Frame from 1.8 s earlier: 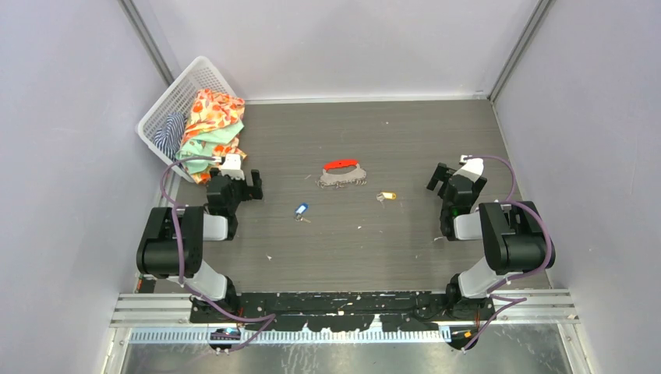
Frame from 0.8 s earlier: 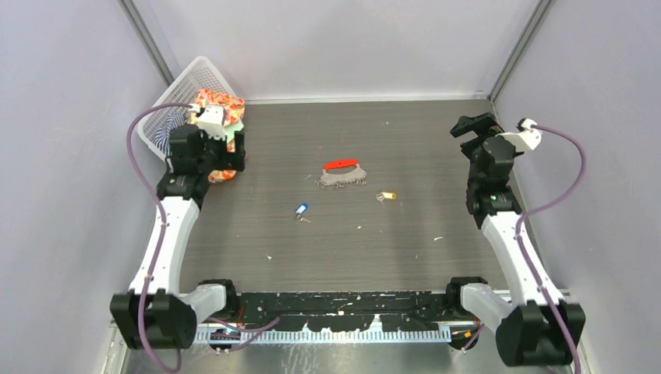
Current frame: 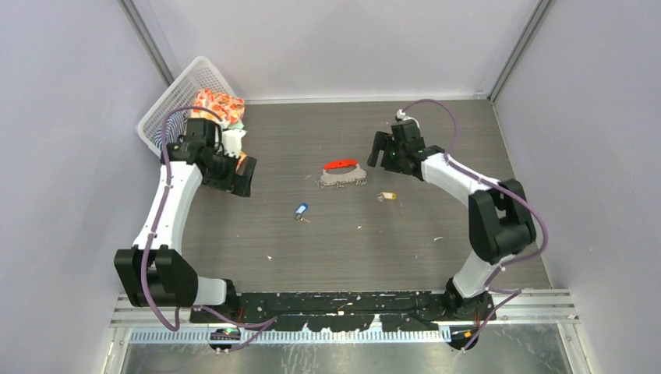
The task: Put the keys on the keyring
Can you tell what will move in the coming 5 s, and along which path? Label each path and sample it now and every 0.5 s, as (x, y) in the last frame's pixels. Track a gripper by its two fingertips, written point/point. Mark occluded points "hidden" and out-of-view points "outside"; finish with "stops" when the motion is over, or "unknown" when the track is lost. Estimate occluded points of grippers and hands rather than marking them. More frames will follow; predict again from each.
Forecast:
metal keyring holder with red handle: (343, 174) (343, 174) (340, 174) (331, 174) (339, 182) (325, 200) (311, 224) (302, 231) (310, 233) (317, 233) (321, 233)
robot's left gripper: (222, 185)/(250, 194) (235, 186)/(261, 196) (237, 184)/(262, 195) (240, 182)/(264, 193) (261, 164)/(280, 181) (290, 177)/(296, 205) (302, 195)/(304, 219) (303, 203)/(304, 218) (304, 210)/(304, 216) (303, 206)/(303, 215) (304, 212)/(304, 215)
robot's right gripper: (371, 162)/(394, 167) (359, 169)/(375, 172) (361, 171)/(365, 171) (351, 169)/(351, 169) (330, 162)/(330, 162) (322, 175)/(322, 175) (315, 204)/(315, 204) (311, 210)/(311, 210) stops

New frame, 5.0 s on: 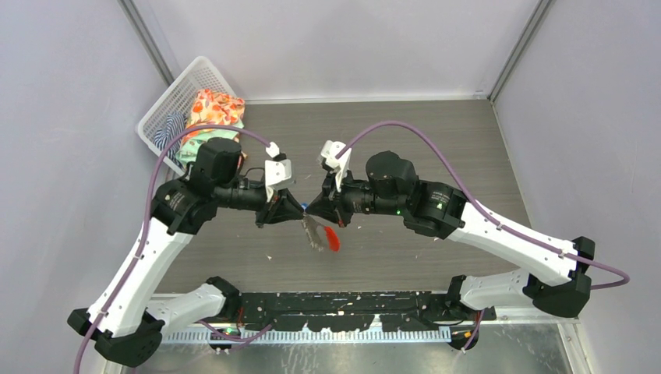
metal keyring holder with red handle: (321, 233) (319, 236) (313, 237) (305, 234) (312, 238) (321, 242) (324, 236) (324, 226) (320, 220) (319, 213) (325, 208)
robot's left gripper: (304, 211)/(304, 214) (302, 200)/(304, 210) (306, 212)/(306, 215) (301, 219)/(301, 220) (302, 224)/(302, 225) (307, 221)/(307, 222) (311, 210)/(311, 211) (316, 207)/(316, 208) (314, 192)/(314, 192) stops
robot's right gripper: (307, 210)/(307, 210) (307, 211)/(307, 211) (307, 213)/(307, 213) (309, 221)/(319, 198) (325, 236)/(328, 212) (317, 230)/(319, 213) (320, 217)/(321, 208) (320, 215)/(321, 206) (320, 208)/(332, 182) (323, 207)/(329, 197) (328, 203)/(328, 202)

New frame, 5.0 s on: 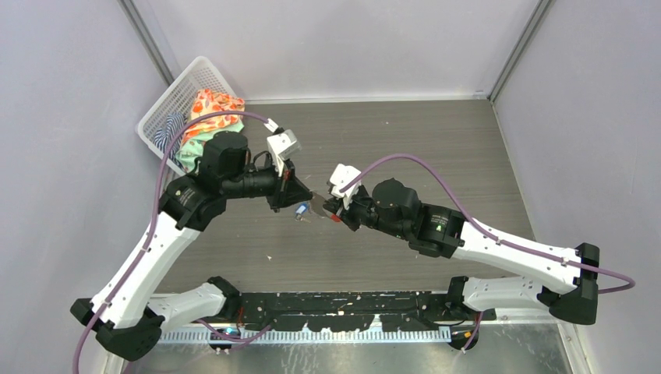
metal keyring holder with red handle: (325, 208) (321, 217) (310, 234) (317, 237) (319, 236) (315, 236) (313, 229) (311, 220) (315, 219) (321, 219) (309, 221)
robot's left gripper: (312, 194)/(312, 194) (313, 200)/(314, 201) (309, 219)/(309, 219) (307, 220)/(307, 221) (307, 220)/(307, 220) (307, 220)/(307, 220) (306, 214)/(306, 220) (300, 214)/(303, 229) (305, 190)/(308, 201) (310, 194)/(310, 200) (303, 189)/(304, 193)
robot's right gripper: (327, 202)/(327, 202) (325, 207)/(331, 197) (327, 200)/(330, 189) (316, 215)/(316, 205) (311, 216)/(311, 209) (307, 217)/(307, 216) (307, 211)/(307, 211) (317, 195)/(317, 195) (318, 191)/(318, 191) (315, 193)/(315, 193) (311, 195)/(311, 195)

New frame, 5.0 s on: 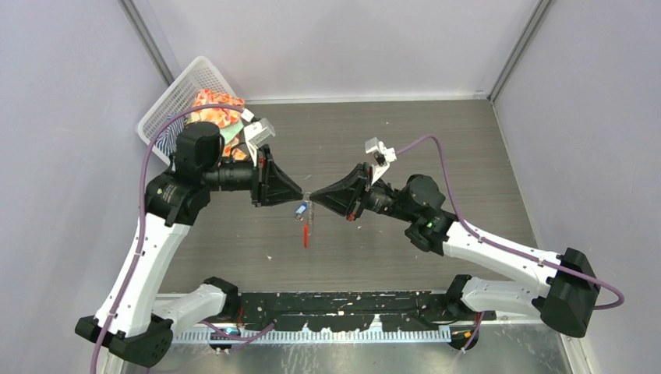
metal keyring holder with red handle: (308, 221) (307, 216) (313, 216) (313, 224) (303, 245) (309, 242) (313, 240) (308, 239) (310, 239) (315, 222) (317, 224)
robot's left gripper: (302, 190)/(303, 194) (303, 197)/(304, 200) (306, 198)/(306, 199) (304, 200)/(304, 201) (301, 227)/(300, 227) (300, 222)/(300, 223) (302, 219)/(302, 220) (301, 219)/(302, 220) (303, 216)/(303, 219) (296, 205)/(298, 213) (309, 201)/(313, 217)
robot's right gripper: (311, 195)/(311, 195) (311, 194)/(311, 194) (310, 194)/(310, 194) (307, 200)/(309, 193) (312, 215)/(312, 203) (310, 222)/(309, 213) (304, 213)/(305, 205) (304, 217)/(304, 211) (302, 214)/(302, 214) (314, 201)/(314, 201) (317, 194)/(317, 194)

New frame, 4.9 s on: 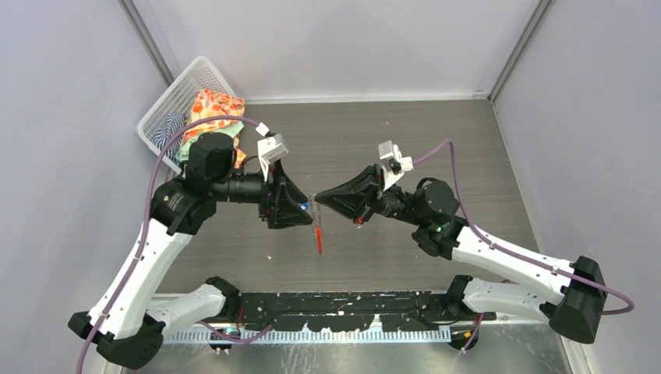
metal keyring holder with red handle: (317, 224) (318, 222) (316, 220) (312, 228) (310, 233) (308, 236) (309, 235) (313, 230) (318, 225) (320, 221) (321, 216)
robot's left gripper: (308, 201)/(313, 218) (312, 200)/(314, 208) (314, 198)/(315, 201) (309, 210)/(309, 211) (306, 211)/(306, 212) (305, 215)/(305, 216) (305, 215)/(305, 215) (306, 213)/(306, 214) (306, 207)/(307, 216) (307, 210)/(308, 217) (312, 202)/(313, 210)
robot's right gripper: (316, 195)/(316, 195) (315, 194)/(315, 194) (315, 197)/(315, 197) (311, 206)/(312, 198) (314, 212)/(314, 200) (309, 212)/(309, 203) (304, 209)/(304, 204) (305, 209)/(305, 207) (312, 204)/(312, 204) (316, 196)/(316, 196) (316, 190)/(316, 190)

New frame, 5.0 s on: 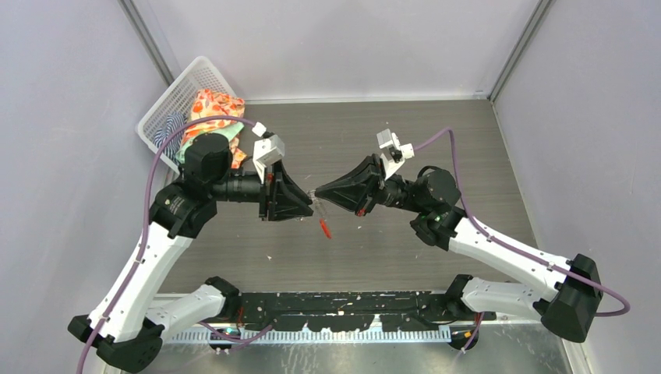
metal keyring holder with red handle: (321, 216) (320, 218) (318, 220) (318, 221) (319, 221) (318, 221) (315, 225) stops
robot's left gripper: (312, 202)/(313, 210) (315, 199)/(316, 207) (312, 194)/(314, 206) (304, 189)/(311, 208) (309, 191)/(311, 199) (311, 194)/(311, 195) (309, 205)/(309, 206) (310, 211)/(310, 212) stops
robot's right gripper: (316, 190)/(316, 190) (313, 190)/(313, 190) (314, 193)/(314, 193) (317, 193)/(317, 193) (315, 192)/(315, 192) (313, 192)/(313, 189) (324, 199)/(325, 183) (320, 215)/(319, 198) (313, 209)/(313, 200) (312, 210)/(312, 204) (313, 207)/(313, 207)

